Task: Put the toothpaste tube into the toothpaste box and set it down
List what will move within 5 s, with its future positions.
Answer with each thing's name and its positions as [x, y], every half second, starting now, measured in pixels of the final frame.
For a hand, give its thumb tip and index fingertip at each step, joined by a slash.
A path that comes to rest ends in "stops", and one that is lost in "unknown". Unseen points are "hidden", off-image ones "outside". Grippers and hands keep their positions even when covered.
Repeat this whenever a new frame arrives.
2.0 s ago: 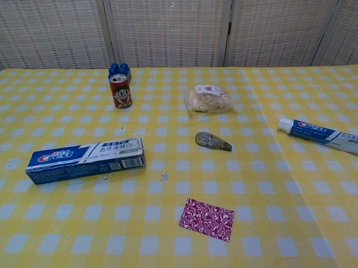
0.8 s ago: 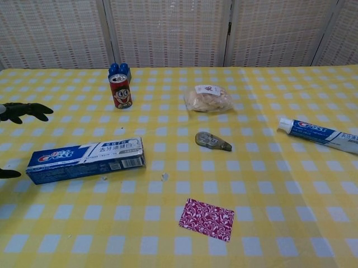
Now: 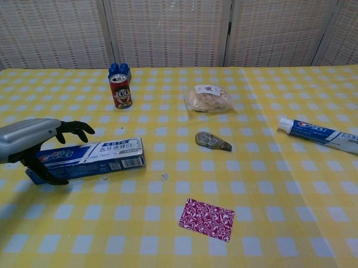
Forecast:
blue and white toothpaste box: [86, 161] [83, 166] [79, 157] [77, 148] [65, 138] [52, 131] [44, 123] [41, 121] [38, 117] [36, 113] [37, 121]
toothpaste tube with white cap: [323, 135] [323, 135] [323, 135] [323, 135] [323, 135] [323, 135] [323, 135] [322, 136] [318, 132] [313, 107] [321, 68]
left robot hand: [68, 183]/[94, 133] [72, 188]/[88, 147] [72, 178]/[82, 141] [68, 174]/[80, 129] [56, 166]/[67, 117] [41, 160]/[52, 111] [32, 154]/[41, 102] [29, 152]/[38, 100] [29, 147]/[36, 98] [27, 142]/[35, 93] [23, 151]/[37, 102]
right robot hand: outside outside outside outside outside outside [343, 147]/[339, 131] [343, 149]/[339, 133] [336, 145]/[334, 128] [333, 118]/[332, 102] [352, 79]/[347, 58]

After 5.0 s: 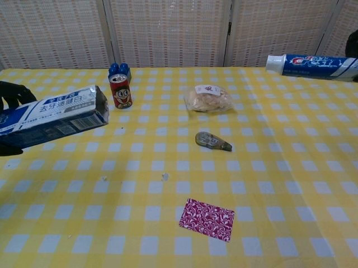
blue and white toothpaste box: [37, 121] [50, 118] [68, 106] [72, 116] [78, 117] [78, 118] [83, 124] [90, 118] [91, 104] [86, 92] [83, 70]
toothpaste tube with white cap: [321, 68] [307, 70] [236, 82] [226, 92] [212, 93] [211, 100] [204, 107] [184, 104] [167, 79] [156, 53] [134, 36]
left robot hand: [23, 151]/[37, 102] [37, 146]/[54, 97] [54, 136]/[70, 83] [55, 144]/[77, 94] [66, 147]/[87, 98] [63, 143]/[83, 100] [68, 152]/[89, 106] [74, 147]/[95, 100] [77, 136]/[93, 86] [74, 127]/[86, 72] [72, 109]/[77, 51]
right robot hand: [352, 79]/[347, 58] [342, 82]/[323, 55] [270, 92]/[251, 65] [258, 100]/[242, 76] [244, 104]/[228, 78] [243, 110]/[227, 85] [235, 114]/[220, 92] [215, 110]/[202, 86] [194, 81]/[181, 59] [187, 42]/[175, 24] [180, 18]/[173, 5]

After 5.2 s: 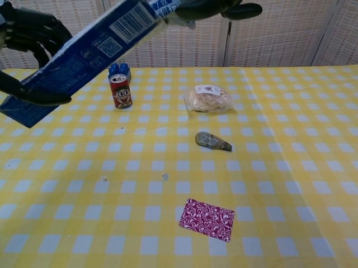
blue and white toothpaste box: [83, 59] [77, 49] [57, 35] [63, 40] [70, 49] [81, 54] [81, 53] [86, 57] [88, 60] [76, 57] [67, 103]
toothpaste tube with white cap: [122, 28] [110, 21] [88, 5] [92, 12] [102, 22] [114, 27] [111, 28] [107, 39] [101, 51] [88, 49] hidden
left robot hand: [71, 99]/[73, 40] [68, 90]/[65, 32] [50, 75]/[41, 13] [52, 80]/[46, 22] [62, 87]/[59, 31] [72, 92]/[72, 35] [72, 91]/[71, 34] [77, 95]/[76, 36] [77, 96]/[79, 40] [67, 89]/[67, 36] [59, 128]/[62, 85]
right robot hand: [175, 11]/[171, 0] outside [302, 20]/[312, 0] [291, 60]/[261, 6] [256, 58]/[223, 2] [222, 58]/[186, 1] [214, 55]/[178, 1] [209, 53]/[170, 4] [209, 65]/[167, 20] [234, 48]/[176, 9] [304, 76]/[255, 32]

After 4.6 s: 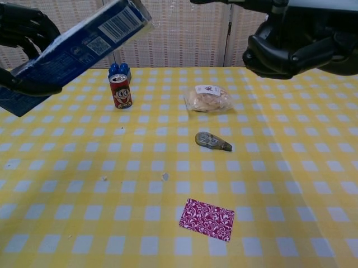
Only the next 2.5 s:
blue and white toothpaste box: [70, 57] [67, 114] [69, 158] [81, 172] [87, 173] [87, 173]
left robot hand: [62, 89]/[61, 37] [59, 138]/[62, 98] [61, 175]/[69, 144] [65, 182]/[78, 135] [17, 161]/[40, 81] outside
right robot hand: [249, 37]/[190, 0] [317, 85]/[271, 40] [357, 117]/[322, 66] [357, 120]/[328, 67] outside outside

